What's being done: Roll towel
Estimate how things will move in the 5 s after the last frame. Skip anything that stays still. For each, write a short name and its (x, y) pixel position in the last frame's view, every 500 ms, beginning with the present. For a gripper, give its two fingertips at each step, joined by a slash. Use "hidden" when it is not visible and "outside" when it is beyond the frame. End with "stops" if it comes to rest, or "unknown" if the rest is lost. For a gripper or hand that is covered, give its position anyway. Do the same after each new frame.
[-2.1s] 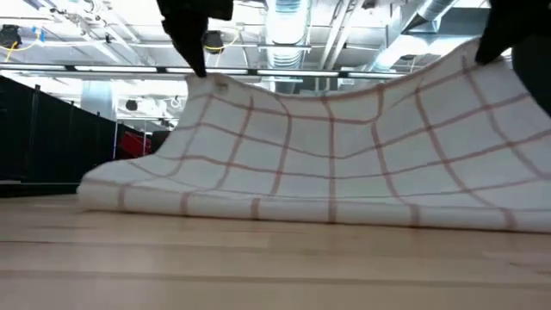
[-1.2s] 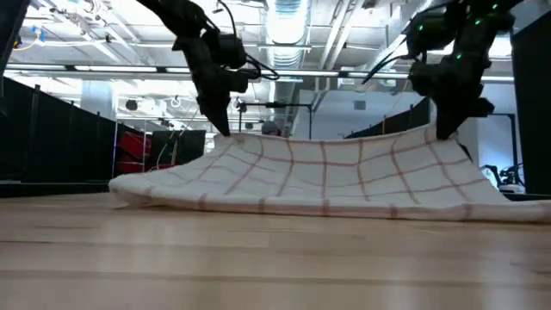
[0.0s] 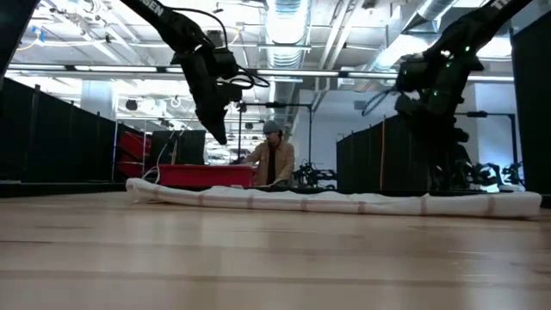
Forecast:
white towel with red checks: (331, 201) (331, 202) (331, 202) (331, 202) (331, 202) (331, 202) (331, 202) (331, 202) (339, 201) (361, 200) (376, 196)
left gripper: (221, 145)/(226, 143) (220, 149)/(224, 147) (220, 152)/(224, 151) (227, 154)/(231, 152) (243, 169)/(248, 167) (260, 183)/(265, 182) (268, 191)/(274, 189) stops
right gripper: (433, 189)/(444, 190) (429, 190)/(439, 192) (425, 192)/(433, 193) (425, 194)/(434, 195) (424, 194)/(432, 195) (422, 194)/(430, 195) (422, 195)/(430, 195) (421, 195)/(428, 195) (413, 187)/(420, 187) (418, 178)/(424, 178) (416, 164)/(421, 164)

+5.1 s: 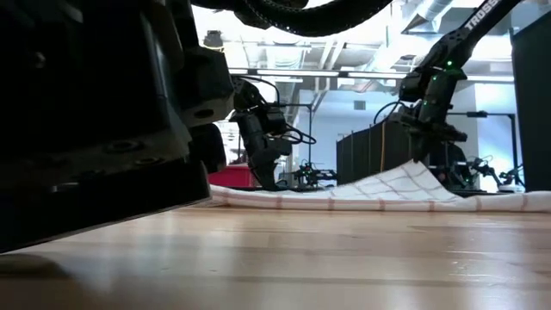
white towel with red checks: (379, 195) (379, 195) (374, 197) (369, 199) (366, 201) (366, 201) (366, 201) (366, 201) (363, 200) (359, 199) (356, 199)
left gripper: (269, 192)/(275, 190) (267, 191)/(272, 189) (259, 189)/(263, 187) (250, 186)/(255, 185) (246, 184)/(251, 183) (249, 185)/(253, 183) (246, 186)/(251, 185) (238, 189)/(243, 188) (238, 188)/(242, 187) (235, 187)/(238, 186) (227, 188)/(232, 187)
right gripper: (414, 161)/(419, 161) (417, 158)/(422, 158) (397, 165)/(403, 165) (378, 172)/(385, 172) (375, 185)/(383, 186) (377, 195)/(385, 195) stops

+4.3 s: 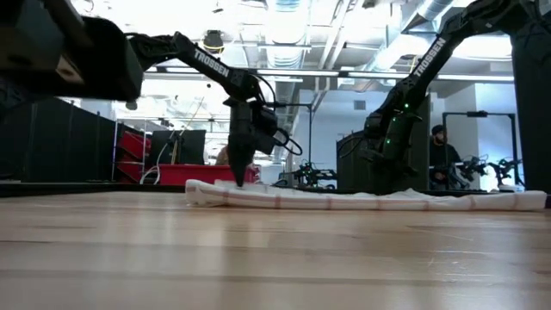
white towel with red checks: (360, 199) (357, 199) (355, 200) (347, 199) (342, 199) (343, 199) (335, 198) (320, 196) (306, 194) stops
left gripper: (238, 187)/(241, 186) (230, 188)/(234, 187) (223, 189)/(228, 188) (217, 189)/(222, 188) (216, 189)/(220, 188) (215, 189)/(218, 188) (217, 185)/(220, 184) (221, 180)/(225, 179) (226, 174)/(229, 173) (220, 155)/(226, 154) (206, 177)/(212, 175)
right gripper: (378, 195)/(386, 195) (378, 195)/(386, 195) (378, 195)/(386, 195) (378, 195)/(386, 195) (378, 195)/(386, 195) (378, 195)/(386, 195) (379, 194)/(386, 194) (380, 194)/(388, 194) (381, 194)/(389, 194) (382, 194)/(390, 194) (398, 194)/(406, 194)

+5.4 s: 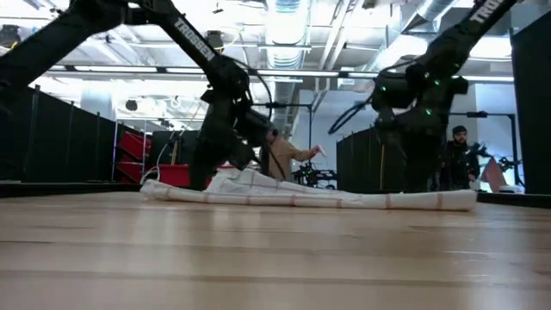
white towel with red checks: (301, 195) (332, 202) (348, 206) (352, 207) (339, 209) (300, 213) stops
left gripper: (194, 194)/(200, 192) (165, 202)/(170, 201) (183, 188)/(189, 186) (221, 171)/(227, 169) (195, 200)/(204, 200) (154, 192)/(164, 191) (212, 149)/(219, 145) (206, 180)/(211, 178) (208, 183)/(214, 182) (209, 183)/(215, 182) (210, 189)/(216, 187)
right gripper: (410, 195)/(419, 195) (466, 199)/(476, 199) (474, 191)/(484, 192) (455, 184)/(463, 185) (448, 203)/(455, 203) (423, 192)/(430, 192) (397, 162)/(405, 162) (416, 188)/(428, 188) (427, 195)/(438, 195) (433, 199)/(441, 199) (435, 200)/(443, 200)

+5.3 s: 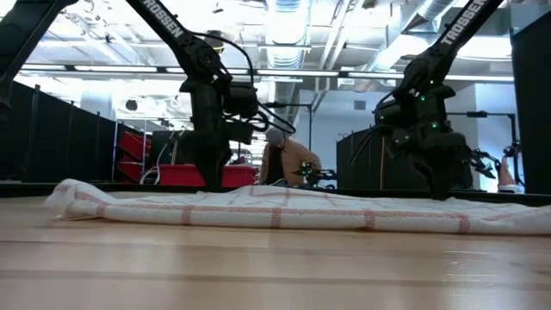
white towel with red checks: (300, 212) (300, 213) (301, 213) (317, 209) (320, 208) (320, 208) (320, 208) (320, 208) (320, 208) (319, 205) (322, 199)
left gripper: (212, 193)/(218, 191) (210, 193)/(216, 191) (212, 193)/(218, 191) (212, 193)/(218, 191) (217, 189)/(226, 187) (217, 194)/(227, 191) (221, 194)/(230, 192) (226, 193)/(232, 191) (221, 195)/(228, 193) (215, 191)/(220, 190) (215, 172)/(220, 171)
right gripper: (437, 200)/(444, 200) (441, 199)/(449, 199) (449, 195)/(456, 195) (448, 180)/(455, 179) (444, 176)/(451, 175) (444, 176)/(451, 175) (444, 176)/(451, 175) (444, 176)/(451, 175) (444, 176)/(451, 175) (442, 173)/(449, 173) (434, 160)/(440, 160)

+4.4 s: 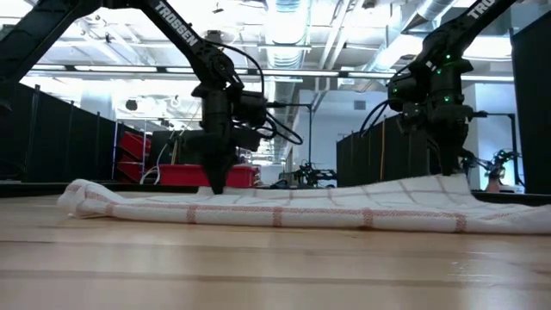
white towel with red checks: (319, 207) (321, 201) (324, 194) (353, 193) (355, 193) (356, 193) (356, 193) (355, 193) (354, 192) (351, 191) (339, 184)
left gripper: (215, 195)/(220, 194) (215, 176)/(220, 175) (215, 157)/(219, 156) (213, 122)/(216, 121) (221, 144)/(227, 142) (222, 166)/(229, 164) (218, 189)/(226, 186) (216, 190)/(222, 188) (214, 191)/(219, 190) (211, 184)/(215, 183) (206, 146)/(210, 145)
right gripper: (443, 176)/(450, 176) (436, 163)/(442, 163) (428, 150)/(434, 150) (432, 132)/(437, 132) (436, 131)/(442, 131) (437, 131)/(443, 131) (437, 131)/(443, 131) (436, 131)/(442, 131) (434, 131)/(440, 131) (434, 130)/(440, 130) (441, 123)/(447, 123)

